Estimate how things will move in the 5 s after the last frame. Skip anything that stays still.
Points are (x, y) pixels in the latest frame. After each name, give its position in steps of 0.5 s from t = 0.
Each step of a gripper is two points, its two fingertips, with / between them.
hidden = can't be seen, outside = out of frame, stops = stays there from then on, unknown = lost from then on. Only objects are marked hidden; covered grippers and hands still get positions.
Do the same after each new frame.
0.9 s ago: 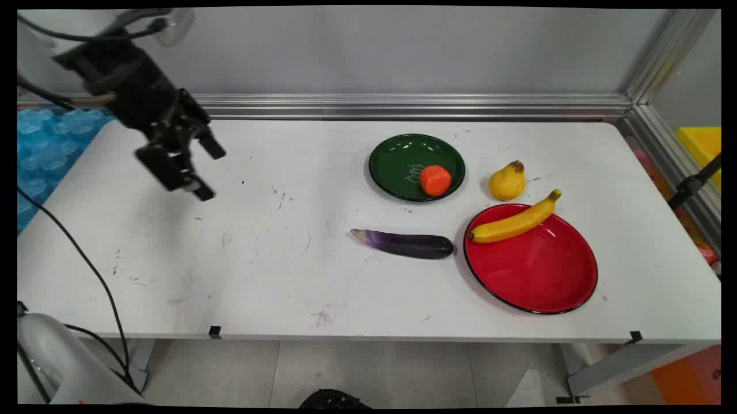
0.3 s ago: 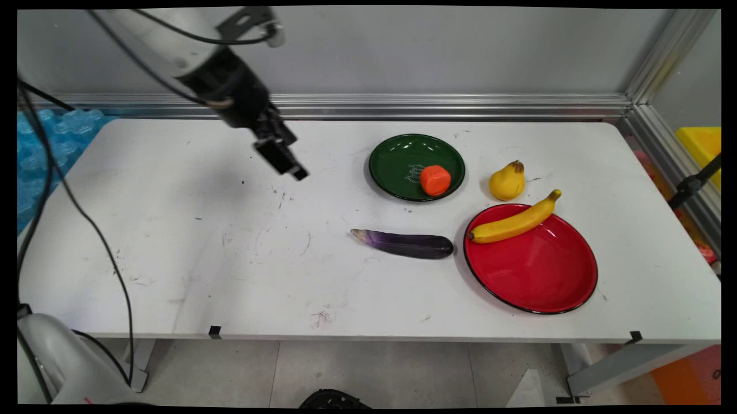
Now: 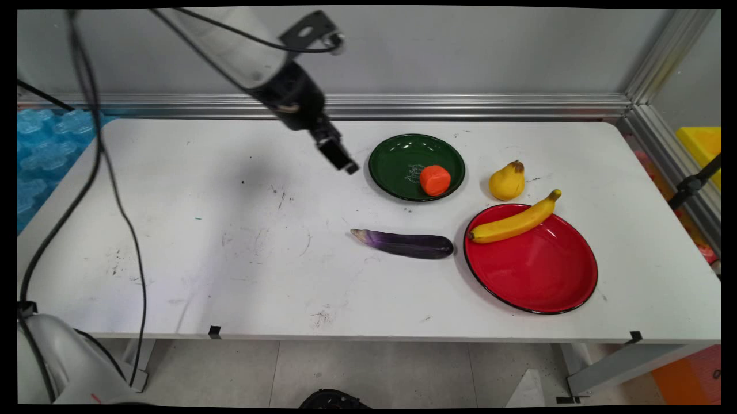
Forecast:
orange toy fruit: (435, 181) (435, 181) (436, 181) (437, 181) (434, 176) (428, 167) (419, 164) (407, 182) (402, 212) (408, 239) (413, 258)
black robot gripper: (354, 170)/(342, 143) (413, 175)/(401, 150) (439, 180)/(426, 158) (448, 187)/(435, 166) (447, 185)/(435, 166) (437, 177)/(429, 157) (425, 177)/(422, 154) (404, 195)/(415, 170) (397, 225)/(412, 200) (404, 252)/(415, 226) (410, 273)/(419, 245)

